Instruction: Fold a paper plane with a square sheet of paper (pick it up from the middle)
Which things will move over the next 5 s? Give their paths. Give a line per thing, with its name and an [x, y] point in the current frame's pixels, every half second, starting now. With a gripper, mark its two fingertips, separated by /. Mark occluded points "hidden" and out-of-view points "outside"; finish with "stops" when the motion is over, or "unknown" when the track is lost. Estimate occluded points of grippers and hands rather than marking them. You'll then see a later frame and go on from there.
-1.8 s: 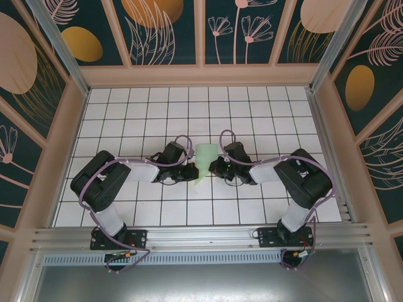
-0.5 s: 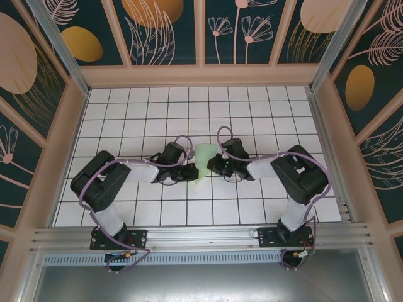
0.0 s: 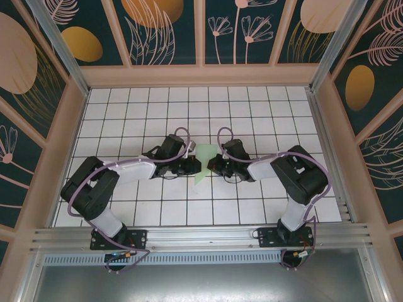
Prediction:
robot's left gripper: [201, 169]/[202, 169] [204, 176]/[206, 176] [204, 178]/[206, 177] [197, 184]/[199, 184] [190, 180]/[192, 180] [200, 169]/[203, 169] [199, 173]/[201, 173] stops
robot's right gripper: [208, 166]/[208, 167] [208, 166]/[208, 167] [208, 166]/[208, 167] [208, 166]/[208, 167] [209, 170]/[210, 170] [218, 163]/[221, 165] [220, 170]/[224, 174] [214, 169]/[219, 173] [215, 169]/[220, 173] [214, 167]/[219, 172] [217, 167]/[222, 173]

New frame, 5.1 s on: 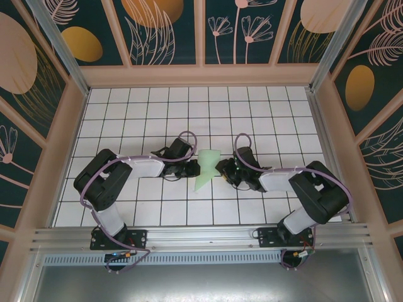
robot's left gripper: [197, 172]/[199, 172] [198, 173]/[199, 172] [197, 172]/[199, 172] [200, 161]/[202, 161] [198, 168]/[200, 168] [198, 168]/[200, 168] [197, 167]/[200, 167] [188, 156]/[195, 156] [198, 173]/[205, 174] [198, 174]/[206, 175] [199, 182]/[209, 184]
robot's right gripper: [217, 168]/[221, 173] [215, 167]/[219, 172] [217, 167]/[221, 172] [218, 167]/[222, 172] [217, 168]/[221, 173] [214, 166]/[219, 171] [214, 166]/[217, 169] [211, 160]/[215, 164] [210, 157]/[211, 158] [214, 161]/[215, 162] [214, 159]/[217, 162]

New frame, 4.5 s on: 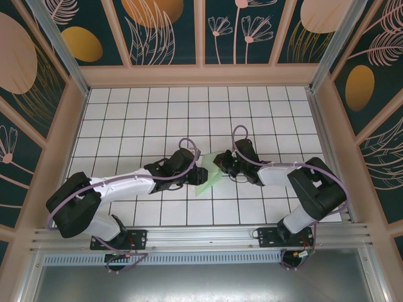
robot's left gripper: [198, 174]/[206, 175] [199, 182]/[209, 184] [200, 183]/[210, 186] [200, 183]/[210, 186] [199, 182]/[210, 186] [199, 183]/[211, 187] [198, 182]/[209, 186] [199, 183]/[206, 186] [201, 184]/[203, 185] [204, 183]/[205, 184] [204, 183]/[206, 183]
robot's right gripper: [214, 161]/[215, 162] [214, 159]/[217, 162] [213, 160]/[215, 162] [212, 158]/[214, 160] [212, 159]/[213, 161] [211, 159]/[212, 160] [212, 159]/[213, 160] [212, 159]/[213, 160] [212, 160]/[213, 161] [217, 150]/[224, 156] [222, 158]/[226, 161]

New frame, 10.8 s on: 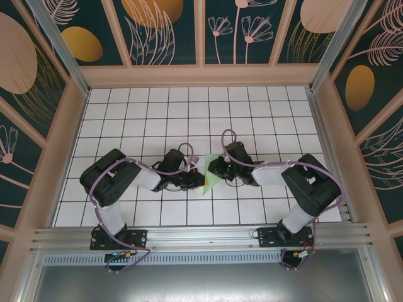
robot's left gripper: [207, 184]/[207, 183] [207, 184]/[207, 184] [207, 184]/[207, 184] [204, 184]/[207, 182] [204, 184]/[207, 183] [203, 184]/[205, 183] [200, 184]/[201, 184] [191, 183]/[193, 183] [203, 177]/[205, 176] [205, 179]/[208, 178] [202, 182]/[204, 181]

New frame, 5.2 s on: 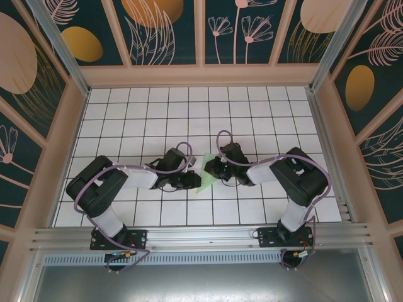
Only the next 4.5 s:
robot's left gripper: [199, 185]/[202, 185] [196, 184]/[198, 184] [204, 183]/[207, 182] [202, 187]/[204, 186] [201, 183]/[204, 182] [203, 186]/[206, 185] [199, 187]/[202, 187] [195, 192]/[197, 192] [201, 180]/[204, 180] [200, 180]/[201, 180]

